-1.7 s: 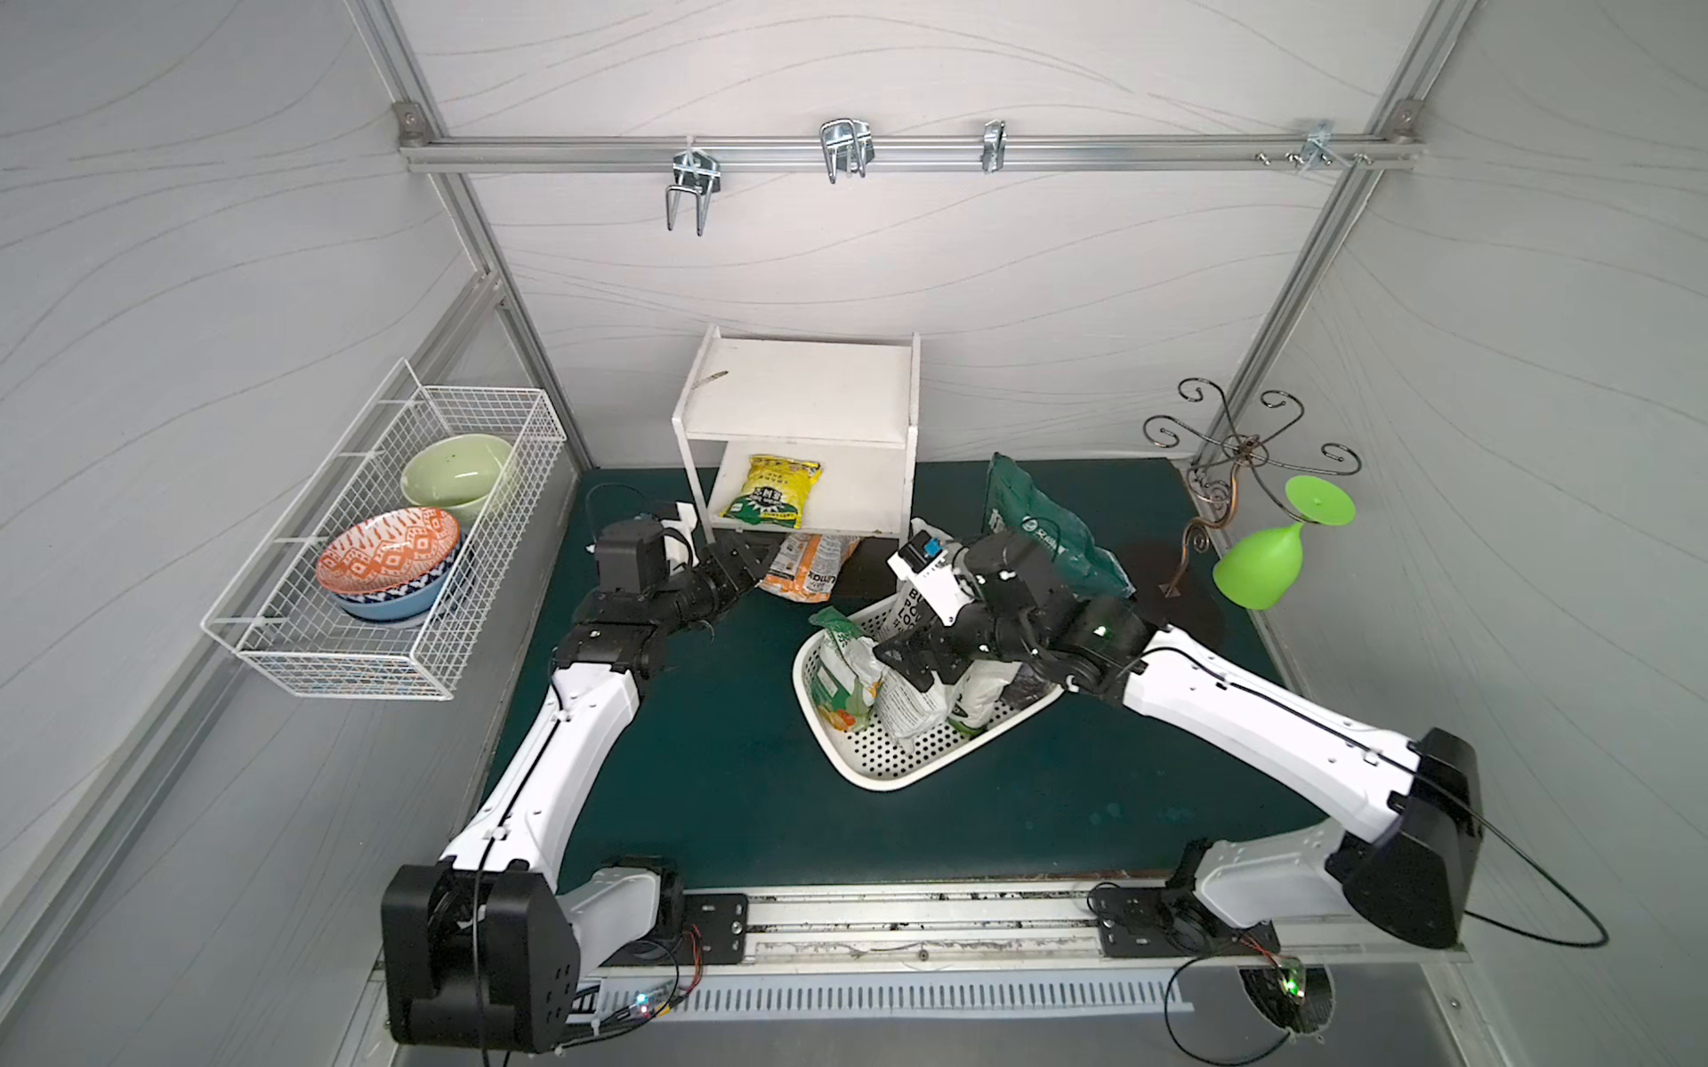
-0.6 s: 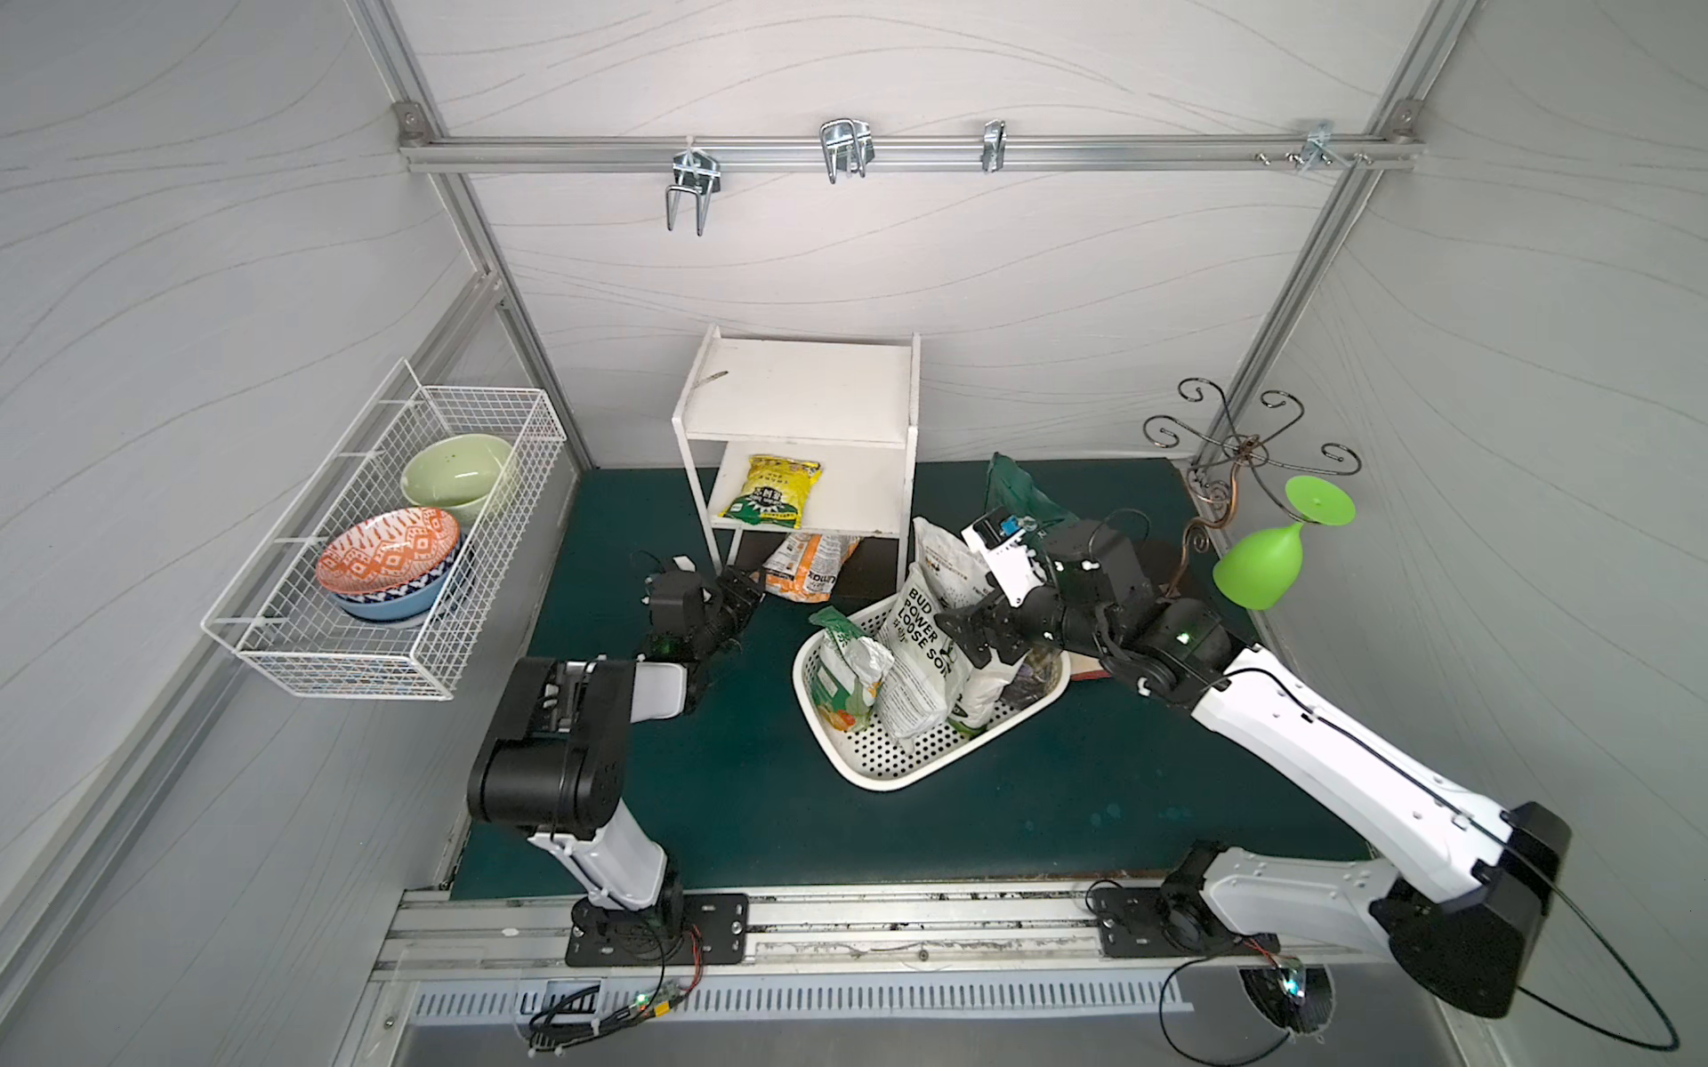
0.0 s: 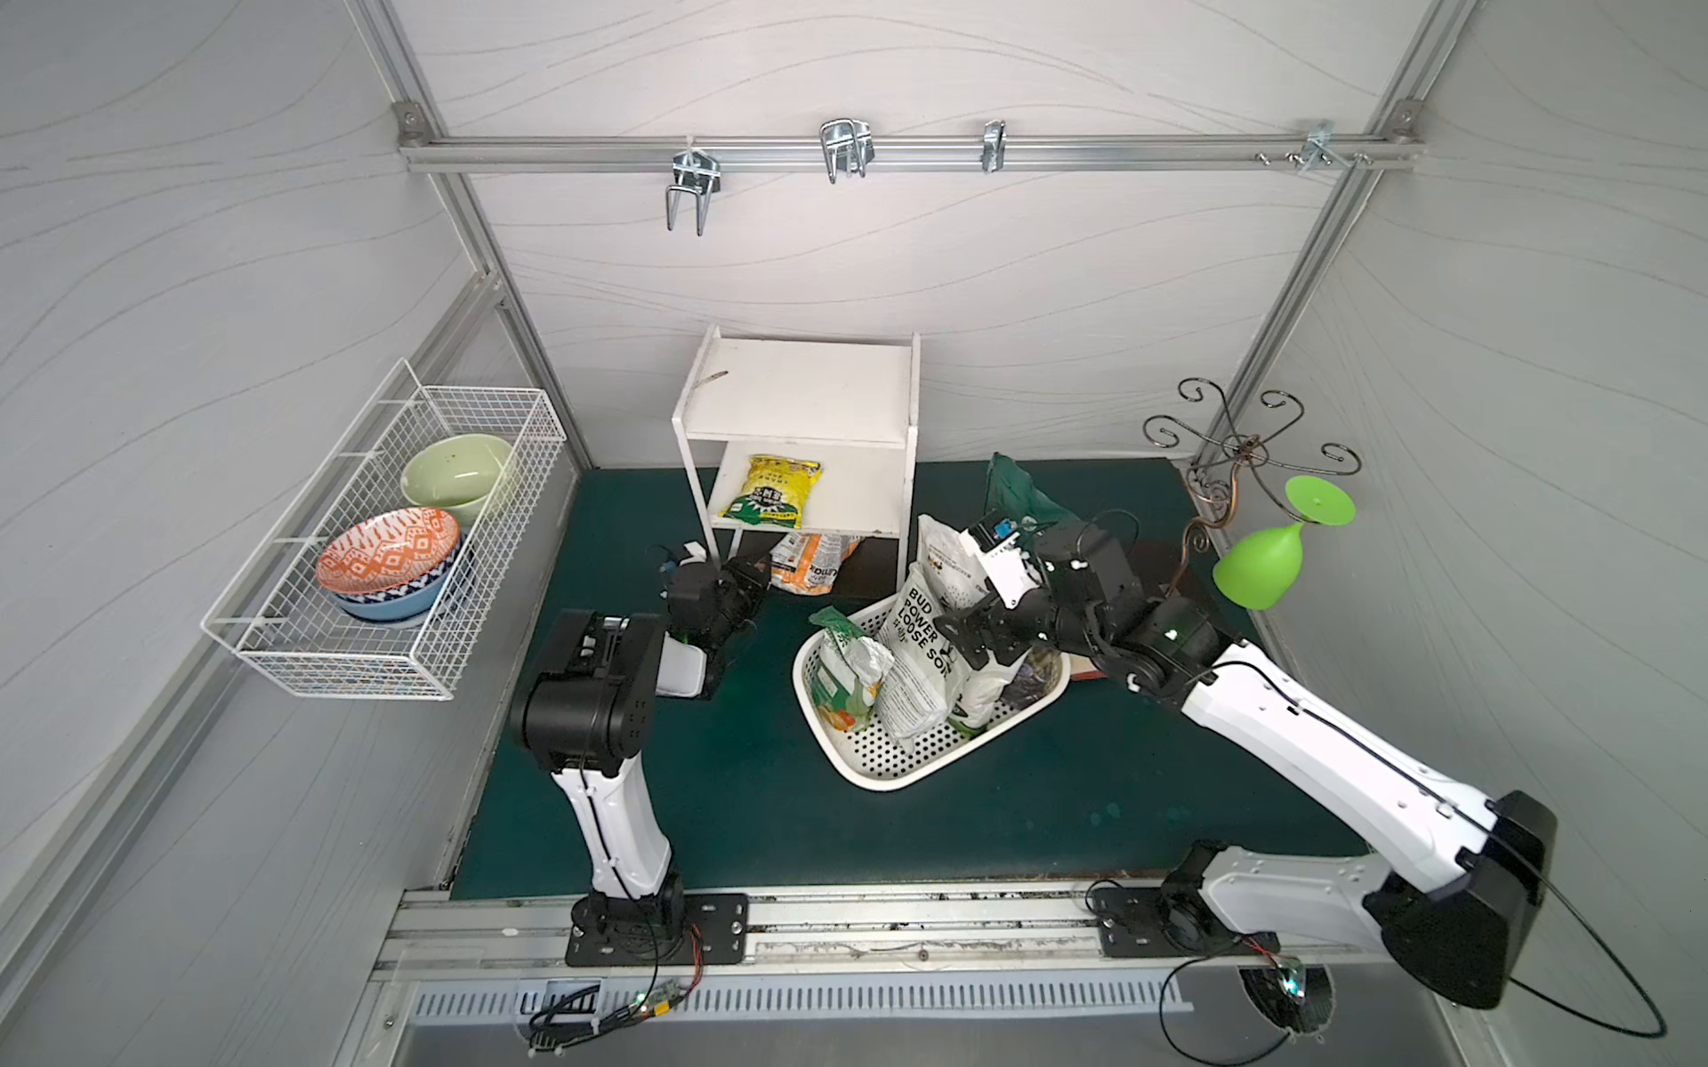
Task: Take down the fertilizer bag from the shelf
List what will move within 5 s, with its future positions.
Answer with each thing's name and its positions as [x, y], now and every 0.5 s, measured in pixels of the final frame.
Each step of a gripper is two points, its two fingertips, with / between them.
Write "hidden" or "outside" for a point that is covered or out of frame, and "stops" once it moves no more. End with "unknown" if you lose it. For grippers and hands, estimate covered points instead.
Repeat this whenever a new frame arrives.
orange and white fertilizer bag: [811, 558] [807, 564] [798, 571] [783, 591] [769, 610] [771, 583] [788, 581] [794, 585] [790, 579] [835, 588] [880, 596]
robot's left gripper: [767, 563]/[773, 549] [770, 560]/[770, 560] [753, 558]/[753, 557] [741, 566]/[741, 566] [738, 569]/[739, 569] [737, 521]/[738, 520] [772, 521]/[772, 521] [779, 519]/[780, 518] [778, 515]/[778, 515] [778, 468]/[778, 467] [857, 504]/[857, 503]
robot's right gripper: [939, 625]/[986, 586] [940, 625]/[987, 585] [941, 627]/[988, 587] [942, 629]/[988, 588] [941, 630]/[988, 587] [889, 639]/[929, 580] [840, 631]/[875, 571] [821, 618]/[845, 580] [811, 601]/[819, 590] [809, 554]/[809, 554] [896, 580]/[896, 580]

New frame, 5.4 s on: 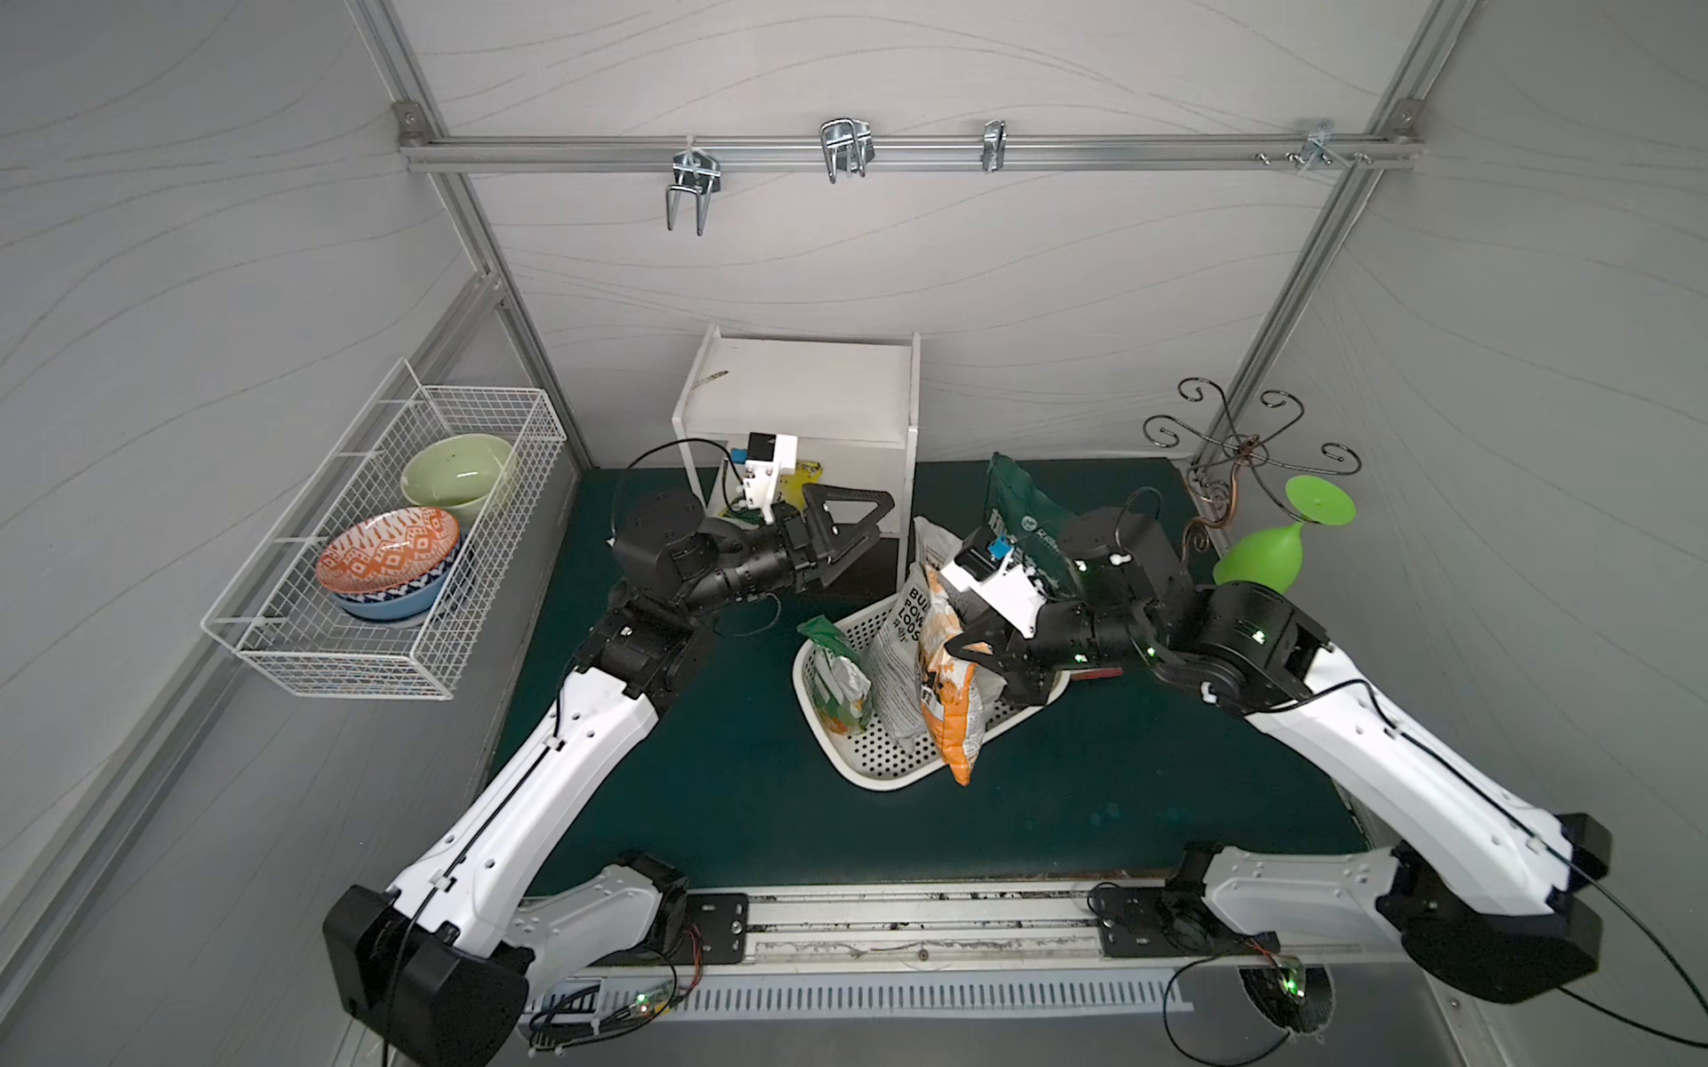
orange and white fertilizer bag: [950, 683] [958, 715] [916, 704] [888, 691] [897, 684] [897, 697] stops
robot's left gripper: [878, 519]/[893, 498] [753, 515]/[785, 488] [743, 524]/[779, 496] [730, 527]/[769, 499] [728, 535]/[767, 507] [728, 535]/[768, 508] [725, 537]/[766, 509] [693, 541]/[731, 504] [692, 549]/[729, 511] [724, 560]/[749, 517] [742, 539]/[759, 499]
robot's right gripper: [950, 650]/[950, 650] [964, 687]/[964, 687] [922, 669]/[922, 669] [894, 649]/[894, 649] [909, 647]/[909, 647] [906, 702]/[953, 666] [928, 758]/[935, 751] [911, 769]/[911, 768] [893, 771]/[893, 771] [919, 676]/[928, 667] [965, 634]/[976, 627]

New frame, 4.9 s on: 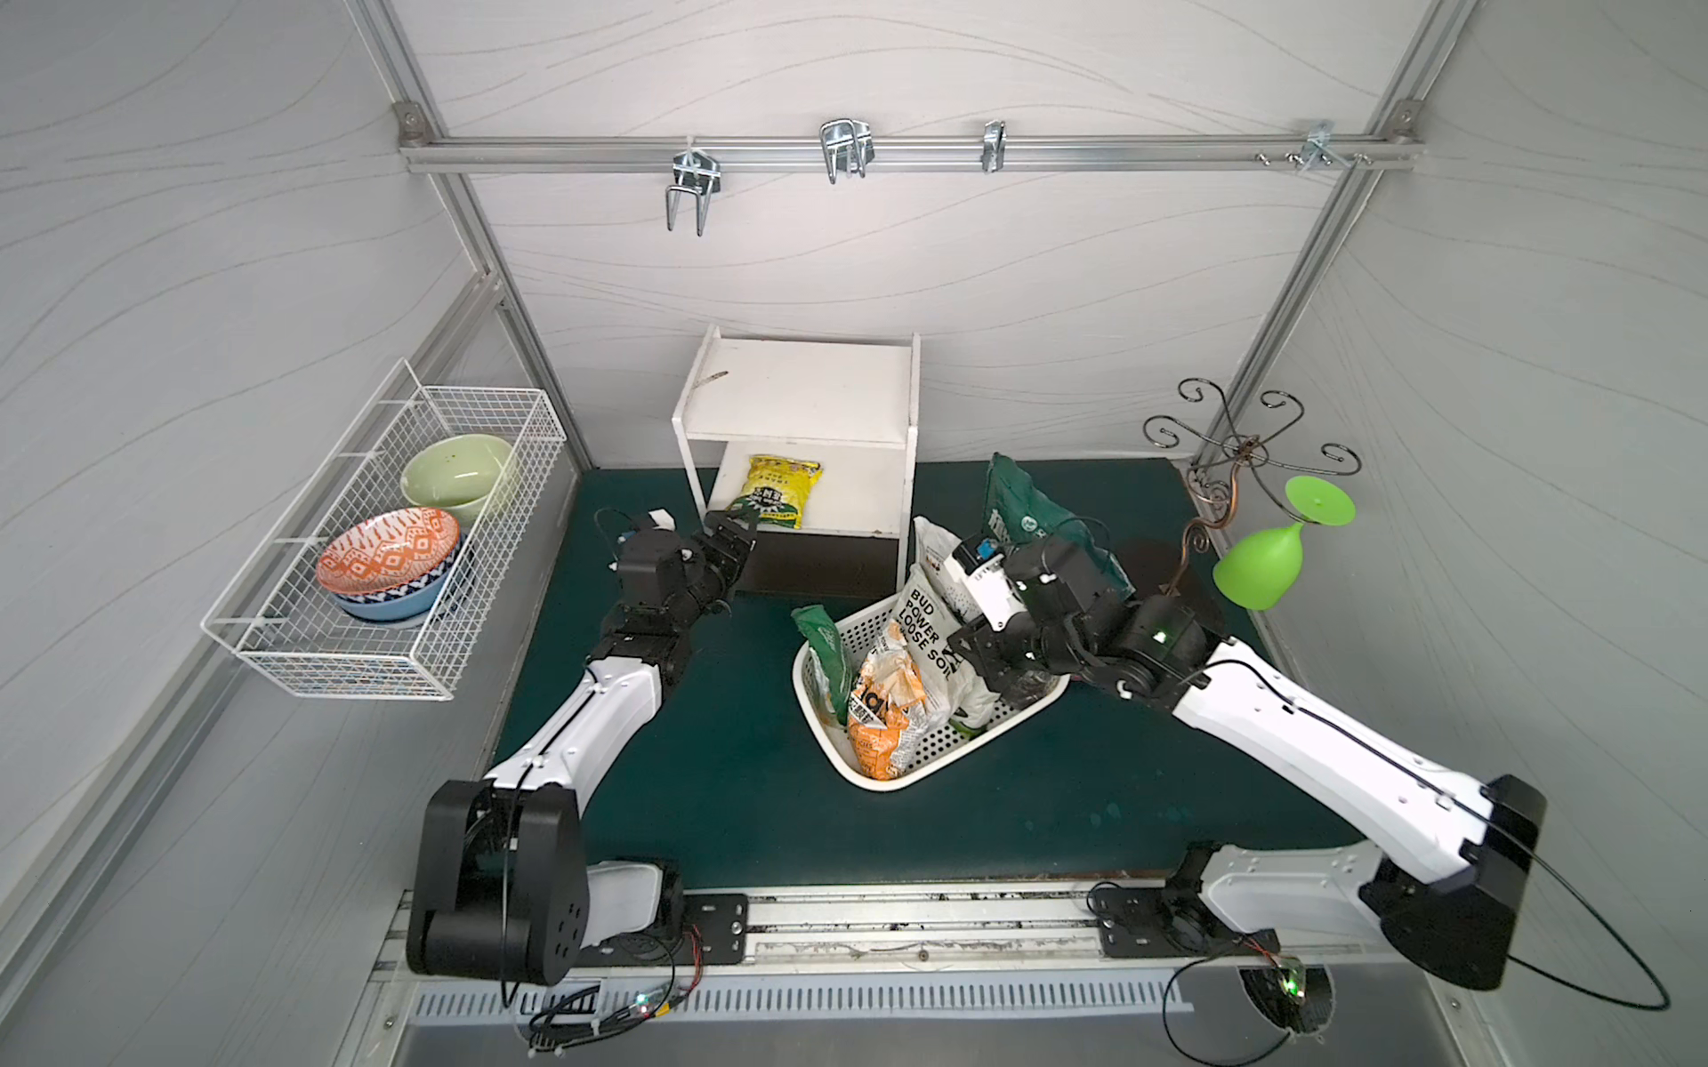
yellow and green fertilizer bag: [774, 491] [774, 490] [779, 485] [795, 528] [886, 574] [924, 724] [925, 739] [944, 732] stops
robot's left gripper: [737, 548]/[757, 506] [759, 507]/[772, 474] [769, 489]/[769, 489] [790, 513]/[791, 512] [875, 554]/[875, 555] [929, 707]/[929, 708] [926, 713]/[926, 714] [944, 692]/[944, 693] [956, 703]/[956, 704] [959, 691]/[965, 712] [862, 519]/[920, 572]
robot's right gripper: [952, 644]/[963, 636] [974, 632]/[984, 625] [975, 632]/[986, 625] [983, 625]/[994, 618] [985, 624]/[996, 616] [1011, 615]/[1039, 595] [1015, 628]/[1040, 613] [1009, 637]/[1034, 623] [1012, 639]/[1037, 626] [1020, 637]/[1046, 623] [1080, 589]/[1120, 580]

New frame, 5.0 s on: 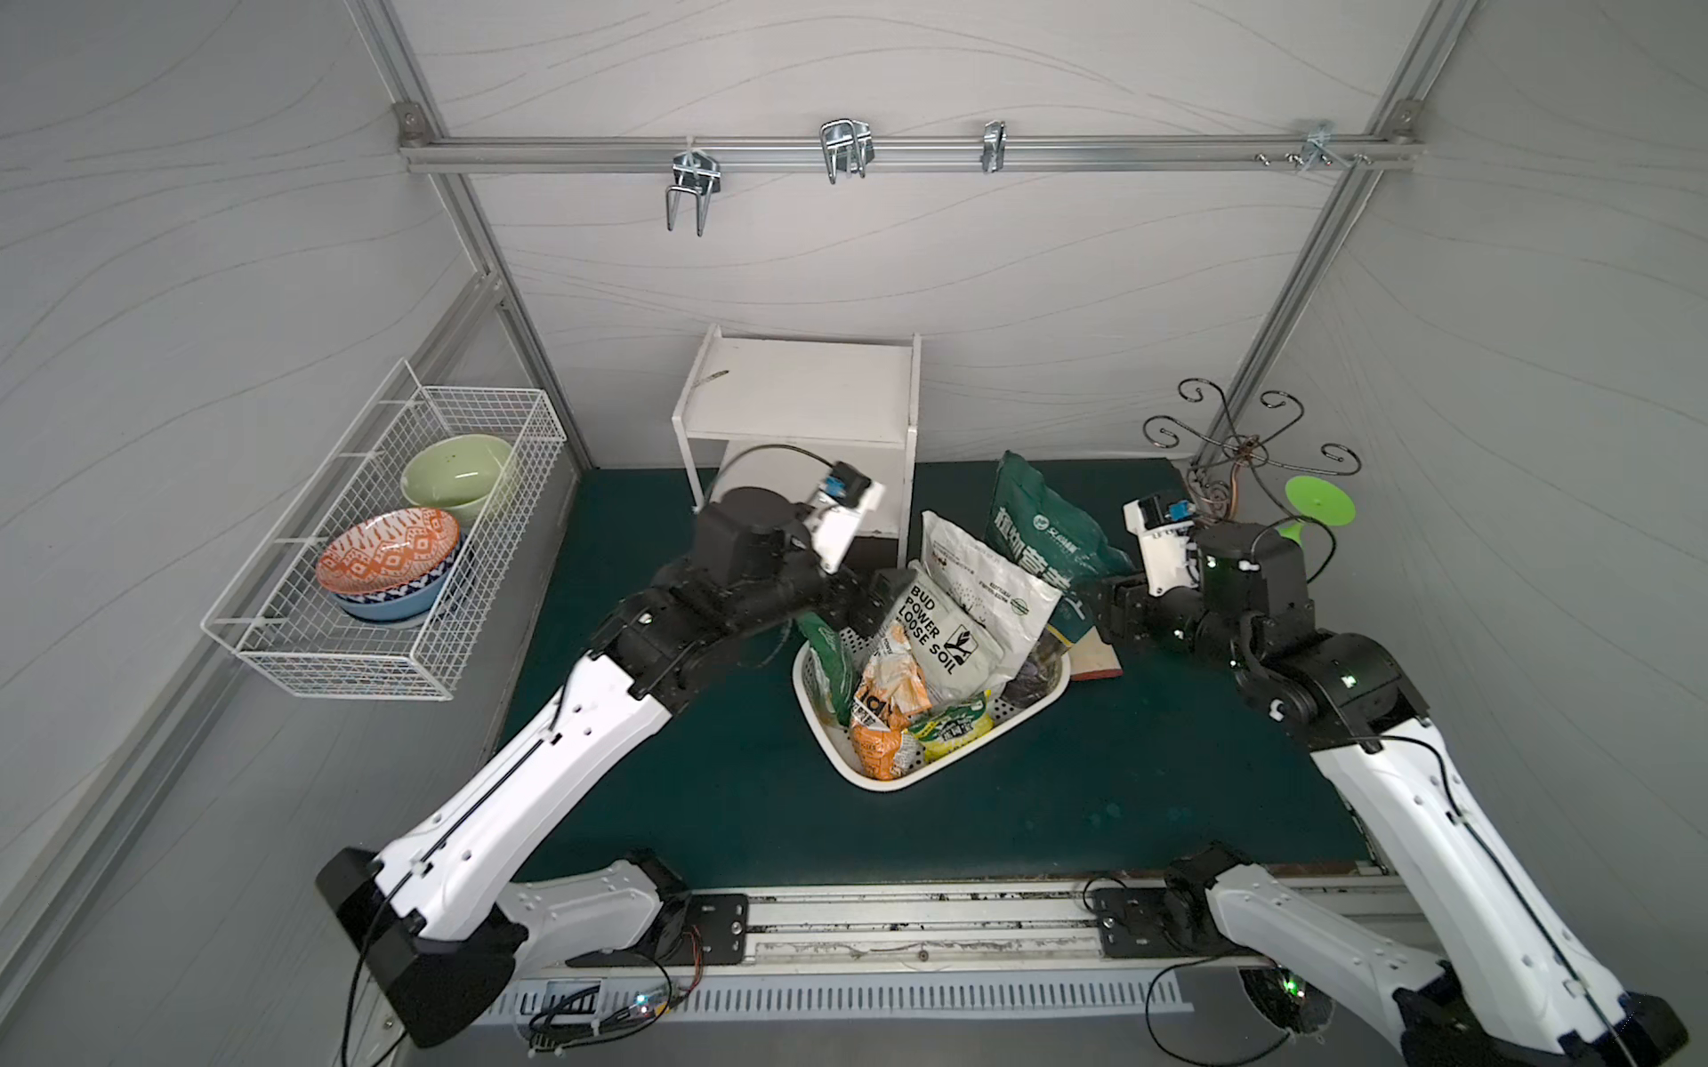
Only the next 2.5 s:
robot's left gripper: [861, 519]/[920, 572] [662, 582]/[731, 578] [653, 605]/[720, 601] stops
robot's right gripper: [1080, 589]/[1120, 580] [1144, 585]/[1176, 588] [1125, 612]/[1164, 621] [1088, 586]/[1130, 586] [1073, 608]/[1129, 604] [1069, 606]/[1125, 600]

